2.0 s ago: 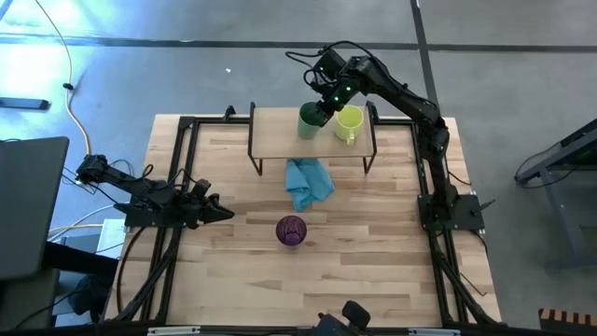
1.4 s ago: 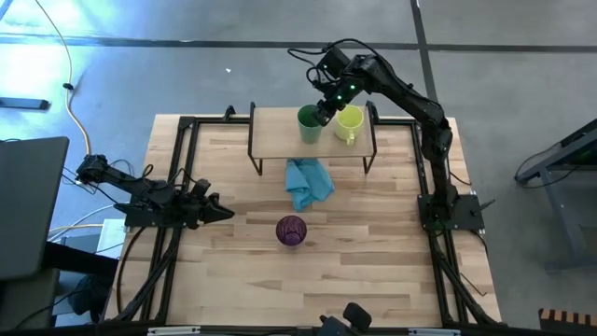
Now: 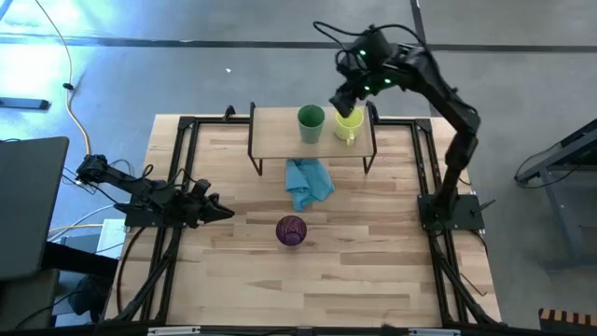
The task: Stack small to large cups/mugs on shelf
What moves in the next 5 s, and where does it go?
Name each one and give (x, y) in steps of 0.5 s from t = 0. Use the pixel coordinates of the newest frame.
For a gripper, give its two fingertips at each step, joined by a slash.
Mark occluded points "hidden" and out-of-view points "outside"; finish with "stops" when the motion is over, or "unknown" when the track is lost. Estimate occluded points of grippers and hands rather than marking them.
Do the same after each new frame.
robot's left gripper: (234, 215)/(233, 216) (233, 214)/(232, 216) (241, 210)/(239, 213) (267, 217)/(267, 223) (280, 213)/(281, 218) (280, 210)/(281, 215) (282, 212)/(286, 219) (284, 211)/(290, 222) (288, 218)/(294, 229) (291, 222)/(293, 225) (292, 220)/(293, 221)
robot's right gripper: (328, 101)/(335, 92) (353, 143)/(355, 131) (360, 166)/(358, 151) (359, 170)/(359, 155) (383, 173)/(383, 156) (381, 184)/(381, 169) (367, 203)/(367, 190) stops

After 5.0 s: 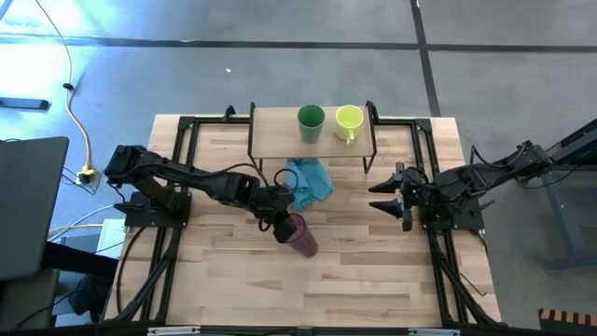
purple translucent cup: (298, 234) (293, 188) (282, 147) (269, 121) stops
robot's left gripper: (292, 220)/(293, 221) (284, 177)/(284, 178) (273, 134)/(273, 134) (257, 109)/(257, 109) (259, 112)/(259, 112) (258, 112)/(259, 113) (261, 108)/(263, 110) (259, 103)/(260, 104) (261, 103)/(262, 104) (260, 100)/(262, 102) (261, 98)/(263, 99)

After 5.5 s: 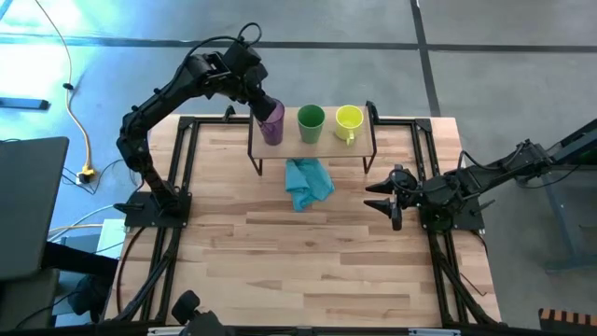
robot's left gripper: (263, 98)/(265, 100) (252, 69)/(254, 71) (229, 71)/(230, 74) (191, 75)/(191, 79) (189, 87)/(189, 90) (206, 112)/(207, 114) (218, 122)/(219, 124) (225, 134)/(226, 135) (218, 139)/(220, 140) (214, 146)/(216, 147) (219, 152)/(220, 153)
robot's right gripper: (363, 202)/(365, 190) (365, 201)/(366, 189) (400, 153)/(402, 142) (433, 151)/(432, 137) (427, 157)/(427, 142) (425, 158)/(426, 143) (421, 162)/(421, 148) stops

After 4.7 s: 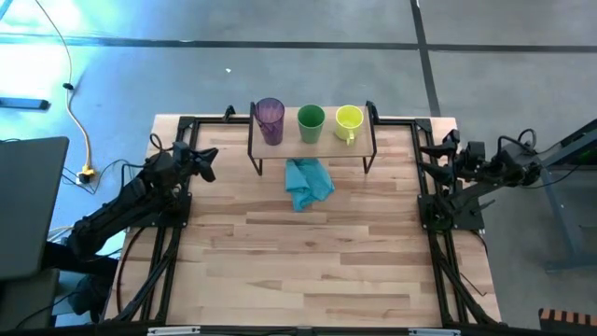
robot's left gripper: (216, 150)/(217, 150) (222, 154)/(223, 155) (228, 159)/(229, 160) (232, 168)/(232, 170) (232, 172)/(233, 173) (235, 174)/(235, 175) (242, 177)/(242, 178) (235, 177)/(235, 178) (235, 181)/(235, 183) (235, 196)/(235, 197) (237, 198)/(237, 200)
robot's right gripper: (418, 163)/(418, 149) (415, 173)/(413, 159) (406, 185)/(403, 170) (395, 200)/(391, 186) (393, 203)/(389, 189) (382, 206)/(377, 194) (382, 205)/(376, 194) (379, 203)/(374, 192) (378, 203)/(374, 192) (377, 204)/(373, 193) (373, 206)/(370, 196)

